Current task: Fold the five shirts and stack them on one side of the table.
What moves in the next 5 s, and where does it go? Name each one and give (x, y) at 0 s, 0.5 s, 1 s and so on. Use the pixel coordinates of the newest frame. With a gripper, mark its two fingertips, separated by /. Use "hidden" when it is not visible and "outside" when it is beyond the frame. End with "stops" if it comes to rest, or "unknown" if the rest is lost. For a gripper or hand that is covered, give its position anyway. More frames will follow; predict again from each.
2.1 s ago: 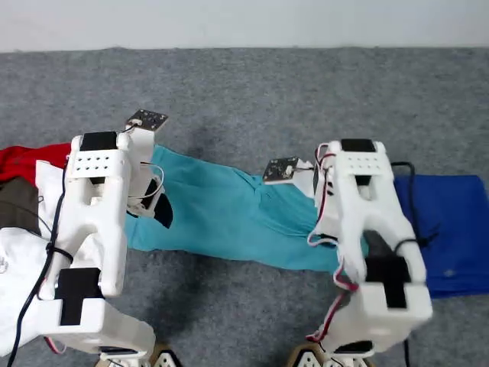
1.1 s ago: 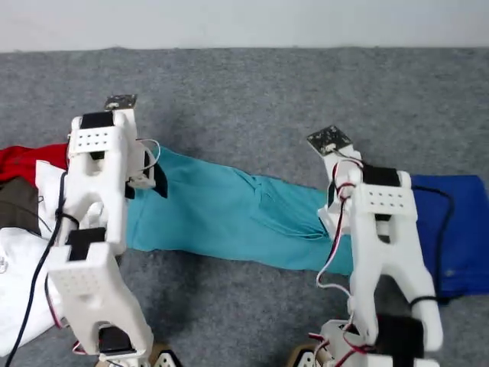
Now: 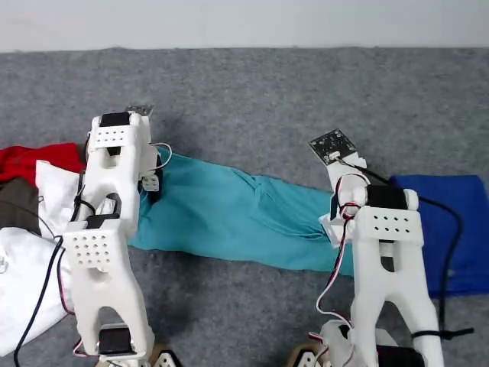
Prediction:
teal shirt: (239, 217) (246, 219) (268, 221) (289, 221) (304, 219) (304, 222) (303, 226) stops
left gripper: (152, 204)/(141, 206) (174, 201)/(168, 201) (238, 204)/(232, 202) (297, 216)/(291, 212) (342, 226)/(336, 222) (354, 228)/(339, 219) (366, 230)/(342, 216) (342, 208)/(314, 196) (263, 151)/(241, 151) (247, 142)/(226, 143) (245, 151)/(225, 151)
right gripper: (339, 218)/(338, 239) (364, 228)/(366, 245) (388, 236)/(391, 252) (407, 242)/(409, 258) (429, 250)/(430, 266) (431, 251)/(431, 267) (432, 252)/(433, 267) (414, 243)/(414, 260) (367, 220)/(366, 240) (321, 211)/(324, 230) (318, 205)/(322, 227)

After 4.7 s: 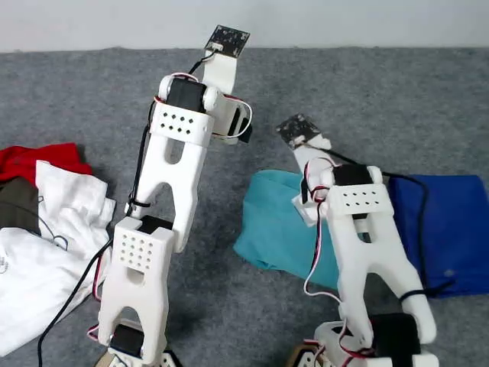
left gripper: (247, 143)/(225, 144) (244, 157)/(225, 155) (244, 157)/(225, 155) (244, 157)/(225, 155) (244, 157)/(225, 155) (244, 157)/(225, 155) (244, 157)/(225, 155) (243, 163)/(224, 161) (242, 167)/(223, 164) (251, 174)/(232, 171) (262, 187)/(243, 182)
right gripper: (311, 209)/(316, 226) (322, 203)/(327, 228) (338, 206)/(341, 229) (337, 209)/(338, 229) (342, 208)/(343, 226) (344, 209)/(345, 227) (343, 209)/(344, 227) (342, 207)/(342, 225) (347, 206)/(348, 221) (352, 206)/(355, 220) (345, 211)/(348, 228)

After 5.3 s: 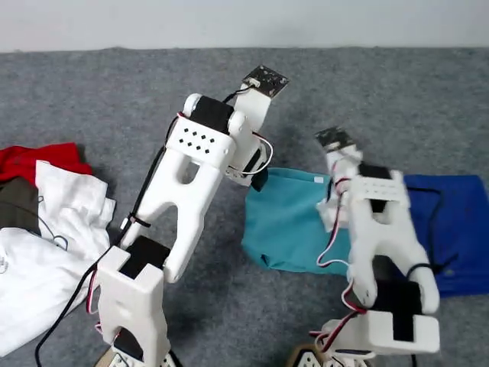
teal shirt: (306, 222) (304, 218) (318, 200) (343, 172) (357, 166) (351, 171) (351, 177) (351, 180) (351, 180) (352, 174) (355, 163)
right gripper: (335, 216)/(337, 236) (332, 215)/(334, 226) (346, 195)/(348, 202) (370, 164)/(373, 170) (384, 154)/(386, 160) (372, 161)/(374, 167) (377, 177)/(380, 185) (375, 172)/(380, 187) (374, 169)/(377, 185) (373, 166)/(376, 176) (377, 152)/(380, 159)

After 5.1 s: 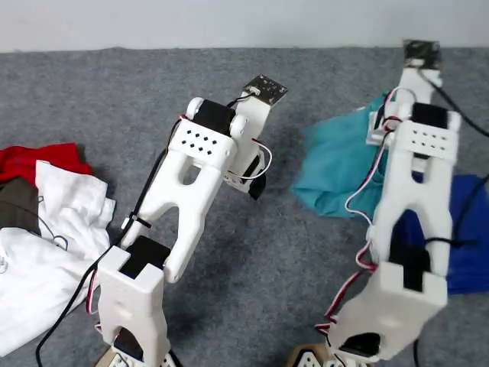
teal shirt: (355, 161) (420, 198) (434, 230) (439, 245) (438, 249) (438, 252) (437, 253) stops
left gripper: (256, 200)/(238, 191) (256, 200)/(238, 191) (256, 200)/(238, 191) (256, 200)/(238, 191) (256, 200)/(238, 191) (256, 200)/(238, 191) (256, 200)/(238, 191) (256, 200)/(238, 191) (186, 187)/(165, 185) (100, 177)/(74, 185) (136, 224)/(107, 224)
right gripper: (378, 149)/(381, 155) (461, 193)/(465, 199) (479, 246)/(481, 253) (471, 266)/(474, 273) (446, 263)/(453, 270) (420, 260)/(431, 268) (399, 225)/(403, 241) (381, 217)/(385, 236) (386, 215)/(390, 234) (388, 219)/(392, 237) (372, 227)/(374, 247)

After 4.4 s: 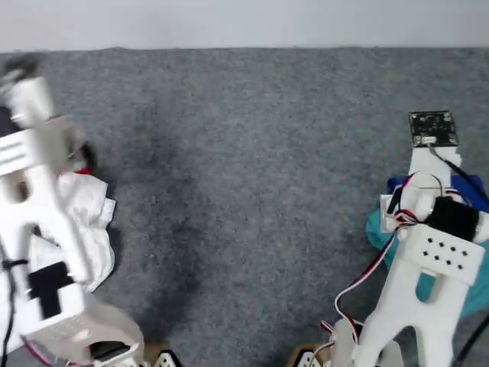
white printed shirt: (52, 258) (59, 256) (67, 253) stops
left gripper: (93, 168)/(67, 177) (129, 214)/(101, 216) (165, 261)/(134, 256) (179, 279)/(147, 272) stops
right gripper: (391, 217)/(395, 236) (375, 225)/(378, 245) (359, 234)/(360, 255) (352, 237)/(353, 258) (352, 237)/(353, 258) (352, 237)/(353, 258) (352, 237)/(353, 258) (352, 239)/(352, 260) (350, 242)/(351, 264) (342, 245)/(342, 267) (300, 255)/(305, 274)

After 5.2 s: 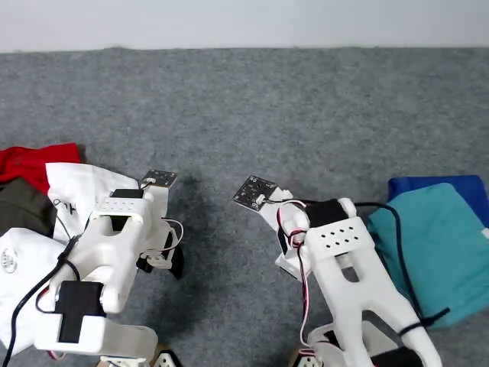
white printed shirt: (70, 252) (70, 252) (70, 252) (70, 252) (70, 252) (69, 252) (64, 251) (78, 242) (126, 222) (173, 203) (218, 203)
left gripper: (179, 279)/(147, 272) (180, 279)/(148, 272) (98, 225)/(72, 236) (60, 289)/(40, 313) (70, 301)/(50, 322) (73, 311)/(57, 326) (47, 310)/(39, 318) (42, 278)/(36, 285) (110, 224)/(103, 227) (178, 170)/(170, 170) (270, 200)/(263, 196)
right gripper: (290, 259)/(295, 278) (290, 259)/(295, 278) (290, 259)/(295, 278) (290, 259)/(295, 278) (290, 259)/(295, 278) (290, 259)/(295, 278) (290, 259)/(295, 278) (295, 256)/(300, 274) (309, 247)/(312, 266) (324, 238)/(325, 259) (347, 236)/(347, 256)

